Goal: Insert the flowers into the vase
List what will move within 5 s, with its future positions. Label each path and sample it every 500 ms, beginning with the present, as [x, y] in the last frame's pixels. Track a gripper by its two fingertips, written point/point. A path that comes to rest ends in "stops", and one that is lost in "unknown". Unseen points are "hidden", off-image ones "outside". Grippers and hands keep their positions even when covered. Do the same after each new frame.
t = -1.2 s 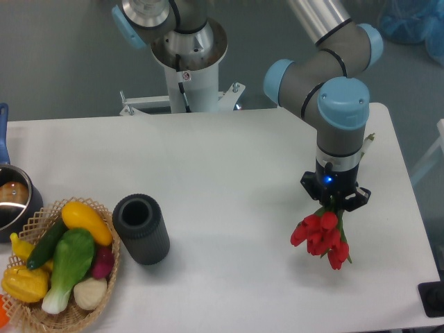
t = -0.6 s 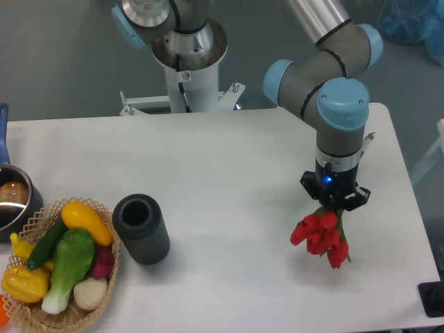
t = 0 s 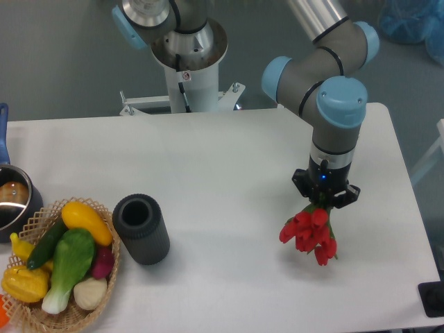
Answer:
red tulip bouquet: [314, 225] [288, 229] [259, 235] [227, 236] [194, 237] [165, 222] [133, 195] [87, 169] [70, 171] [74, 179] [98, 194]
gripper: [322, 209]/[322, 209] [296, 213]/[296, 213] [271, 218]/[271, 218] [239, 220]/[239, 220] [204, 225]/[201, 223] [188, 215]/[185, 213] [158, 188]/[155, 185] [102, 170]/[99, 166] [88, 172]/[86, 168] [92, 178]/[90, 174] [112, 195]/[109, 189]

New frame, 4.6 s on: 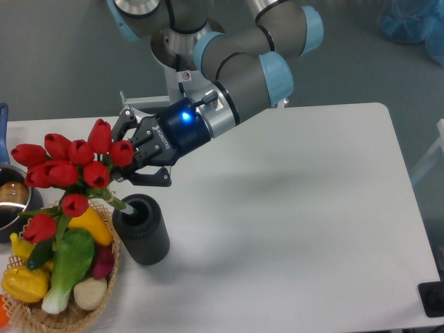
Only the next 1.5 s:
red tulip bouquet: [75, 181] [104, 198] [127, 210] [130, 212]
gripper: [94, 180]/[92, 176] [119, 199]/[116, 193] [149, 215]/[137, 198] [171, 225]/[143, 188]

